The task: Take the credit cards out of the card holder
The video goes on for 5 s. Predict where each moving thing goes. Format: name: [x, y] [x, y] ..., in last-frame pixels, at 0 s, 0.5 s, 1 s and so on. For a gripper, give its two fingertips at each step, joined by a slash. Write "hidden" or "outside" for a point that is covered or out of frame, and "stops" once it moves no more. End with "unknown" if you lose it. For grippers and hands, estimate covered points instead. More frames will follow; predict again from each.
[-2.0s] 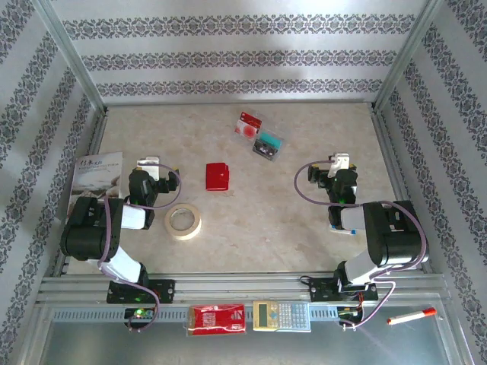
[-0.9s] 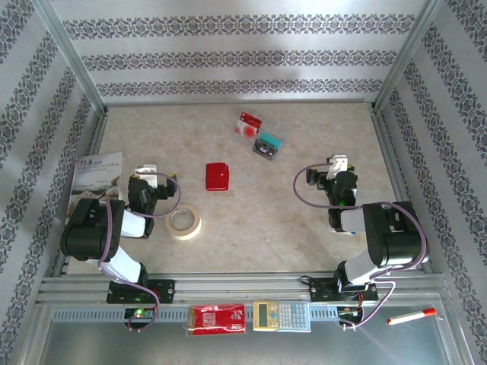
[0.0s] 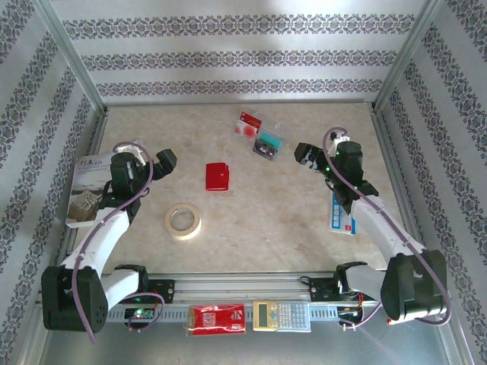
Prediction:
red card holder: [217, 176] [217, 176] [217, 176] [221, 180] [234, 198] [237, 208] [237, 208] [238, 207] [242, 204] stops
robot's left gripper: [150, 162]/[171, 153] [182, 172]/[201, 161] [205, 170]/[224, 164] [216, 175]/[231, 171] [230, 199]/[244, 198] [219, 203]/[229, 201] [222, 209]/[230, 207] [227, 211]/[234, 208] [235, 205]/[240, 202] [234, 207]/[236, 206] [236, 202]/[236, 202]
robot's right gripper: [299, 147]/[321, 154] [271, 167]/[290, 176] [267, 166]/[286, 175] [269, 167]/[288, 176] [270, 169]/[289, 177] [248, 197]/[259, 199] [244, 206]/[247, 207] [244, 206]/[246, 207] [248, 204]/[250, 205] [249, 203]/[251, 204] [242, 193]/[251, 194]

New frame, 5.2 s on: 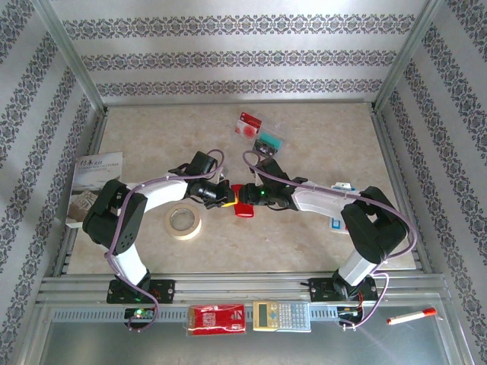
red card holder: [243, 201] [243, 201] [243, 201] [242, 201] [242, 200] [239, 200] [231, 199] [231, 198] [238, 197] stops
robot's left gripper: [235, 202]/[236, 202] [235, 202]/[235, 202] [235, 202]/[235, 202] [234, 203]/[234, 203] [234, 203]/[234, 203] [223, 200]/[236, 196] [201, 191]/[218, 180] [205, 185]/[220, 177] [238, 188]/[245, 186] [249, 194]/[251, 193] [249, 195]/[249, 195]
robot's right gripper: [241, 196]/[249, 197] [242, 199]/[250, 199] [246, 199]/[253, 199] [258, 200]/[264, 201] [255, 202]/[259, 203] [254, 196]/[255, 196] [240, 188]/[240, 188] [243, 186]/[244, 186] [264, 191]/[265, 191] [265, 191]/[268, 191] [262, 184]/[265, 185]

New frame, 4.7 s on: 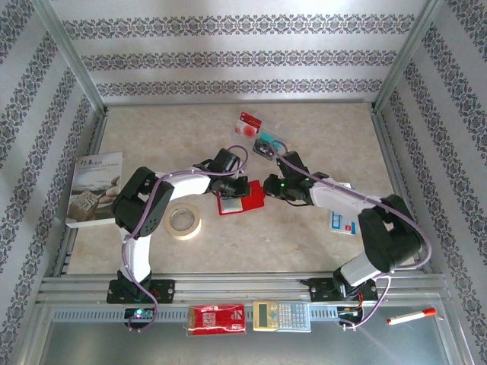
robot's left gripper: [248, 195]/[249, 195] [249, 195]/[250, 195] [242, 194]/[243, 193] [219, 196]/[229, 193] [224, 199]/[232, 197] [223, 198]/[226, 197] [224, 199]/[227, 198] [226, 200]/[230, 199] [226, 201]/[230, 200] [226, 201]/[230, 200] [220, 194]/[225, 193]
robot's right gripper: [266, 189]/[270, 190] [259, 189]/[260, 190] [261, 200]/[261, 200] [261, 201]/[261, 201] [261, 200]/[261, 201] [261, 200]/[261, 201] [260, 200]/[260, 200] [260, 200]/[260, 200] [243, 195]/[249, 195] [241, 204]/[248, 204] [243, 204]/[247, 204]

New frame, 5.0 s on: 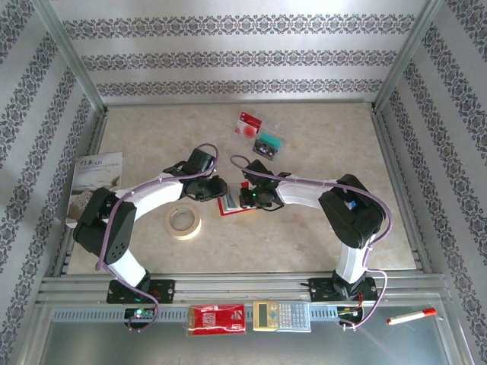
robot's left gripper: [220, 194]/[226, 193] [230, 200]/[234, 198] [231, 202]/[235, 199] [238, 197]/[242, 194] [248, 195]/[253, 191] [250, 189]/[257, 184] [226, 176]/[231, 170] [216, 191]/[222, 185] [221, 195]/[226, 191] [225, 195]/[230, 191] [225, 197]/[230, 194]
robot's right gripper: [243, 204]/[247, 204] [243, 204]/[247, 204] [243, 203]/[246, 203] [244, 200]/[249, 202] [258, 185]/[263, 187] [255, 187]/[262, 189] [234, 192]/[243, 191] [234, 199]/[244, 197] [238, 199]/[246, 199] stops

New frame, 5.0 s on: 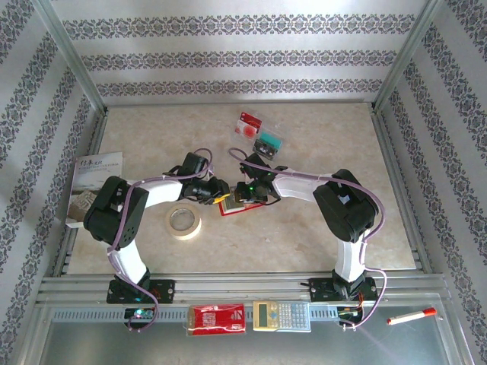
black credit card: [234, 198] [234, 198] [234, 198] [234, 198] [234, 198] [234, 198] [233, 198] [233, 199] [244, 199] stops
robot's left gripper: [225, 197]/[230, 194] [225, 197]/[230, 194] [226, 197]/[230, 195] [227, 196]/[231, 194] [229, 193]/[233, 191] [230, 194]/[233, 193] [231, 194]/[231, 193] [230, 197]/[236, 195] [246, 195]/[254, 191] [233, 193]/[239, 191] [235, 197]/[238, 196]
robot's right gripper: [238, 199]/[243, 200] [239, 199]/[243, 200] [239, 199]/[243, 200] [239, 199]/[243, 200] [239, 198]/[243, 200] [240, 198]/[243, 200] [244, 194]/[247, 196] [251, 187]/[254, 188] [259, 178]/[263, 179] [244, 189]/[246, 189] [251, 199]/[253, 199]

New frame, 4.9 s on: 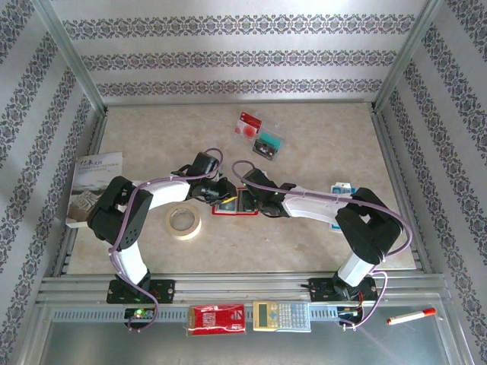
black credit card: [244, 200] [243, 199] [243, 199] [243, 199] [243, 199] [239, 199] [234, 198] [234, 198] [230, 196] [223, 178] [226, 151]
robot's left gripper: [234, 197]/[237, 196] [236, 200]/[239, 198] [234, 200]/[238, 199] [235, 200]/[238, 198] [235, 199]/[236, 199] [230, 198]/[231, 198] [227, 198]/[227, 198] [227, 199]/[228, 197] [229, 198]/[230, 198] [216, 179]/[216, 179] [222, 150]/[222, 149]
robot's right gripper: [249, 200]/[251, 200] [253, 199]/[255, 199] [250, 199]/[253, 200] [250, 199]/[252, 200] [250, 199]/[252, 199] [251, 198]/[253, 199] [244, 192]/[247, 192] [239, 199]/[244, 200] [239, 199]/[244, 200] [241, 168]/[250, 171] [247, 152]/[256, 159]

